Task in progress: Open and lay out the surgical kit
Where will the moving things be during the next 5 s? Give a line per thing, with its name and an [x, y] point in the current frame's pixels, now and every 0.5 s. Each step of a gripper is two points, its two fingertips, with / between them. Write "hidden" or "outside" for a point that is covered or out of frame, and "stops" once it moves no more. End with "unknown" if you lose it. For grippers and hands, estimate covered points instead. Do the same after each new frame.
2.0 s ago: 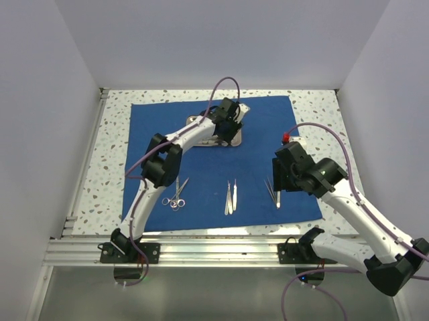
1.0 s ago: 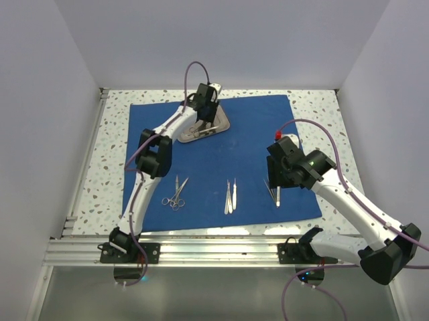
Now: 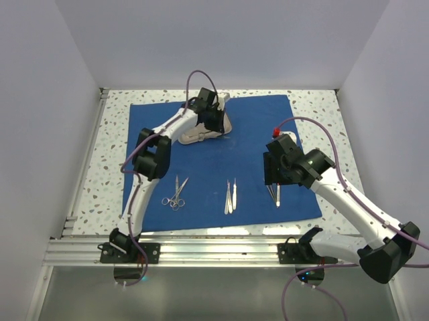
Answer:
robot's left gripper: [224, 132]/[224, 132] [214, 125]/[221, 126] [195, 128]/[205, 129] [203, 132]/[213, 133] [201, 139]/[211, 140] [204, 136]/[213, 136] [210, 140]/[219, 140] [211, 145]/[219, 145] [214, 146]/[214, 146] [211, 139]/[211, 139] [208, 152]/[208, 152]
robot's right gripper: [268, 180]/[285, 179] [268, 178]/[285, 177] [267, 179]/[284, 178] [269, 181]/[285, 180] [270, 182]/[286, 181] [270, 182]/[287, 181] [271, 183]/[288, 182] [273, 183]/[290, 182] [273, 184]/[290, 182] [266, 171]/[285, 168] [249, 155]/[271, 146]

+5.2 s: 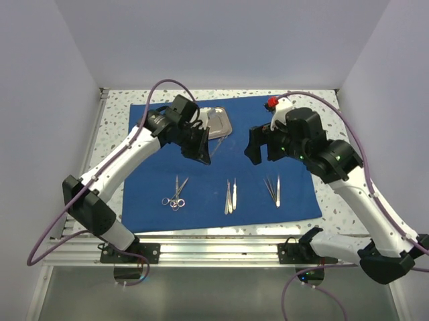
steel surgical scissors: [219, 144] [210, 154] [207, 162] [210, 172] [211, 177] [209, 189] [210, 194] [211, 197] hidden [210, 180] [195, 189]
robot's left gripper: [210, 162]/[210, 162] [202, 168]/[202, 168] [202, 175]/[202, 175] [207, 178]/[207, 178] [205, 187]/[205, 187] [198, 206]/[198, 206] [202, 206]/[202, 206] [204, 205]/[204, 205] [204, 203]/[204, 203] [191, 161]/[212, 163] [136, 112]/[163, 102]
robot's right gripper: [246, 151]/[268, 142] [215, 156]/[232, 157] [213, 155]/[229, 143] [218, 167]/[232, 151] [226, 194]/[236, 169] [235, 184]/[248, 159] [218, 196]/[226, 169] [209, 205]/[213, 180] [209, 209]/[209, 209] [214, 189]/[214, 189] [182, 190]/[182, 190]

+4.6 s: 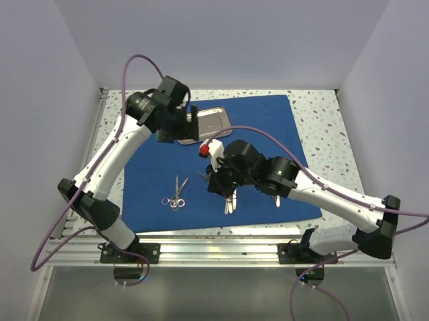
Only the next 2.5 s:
steel surgical scissors: [210, 180] [189, 193] [177, 191] [175, 198] [170, 199] [170, 199]
robot's left gripper: [175, 141]/[198, 140] [129, 112]/[156, 101] [122, 119]/[150, 108] [129, 113]/[157, 103] [136, 110]/[164, 103] [140, 116]/[167, 112]
robot's right gripper: [209, 189]/[209, 189] [180, 192]/[180, 192] [169, 180]/[169, 180] [169, 188]/[186, 191] [202, 142]/[225, 139] [272, 134]/[302, 129]

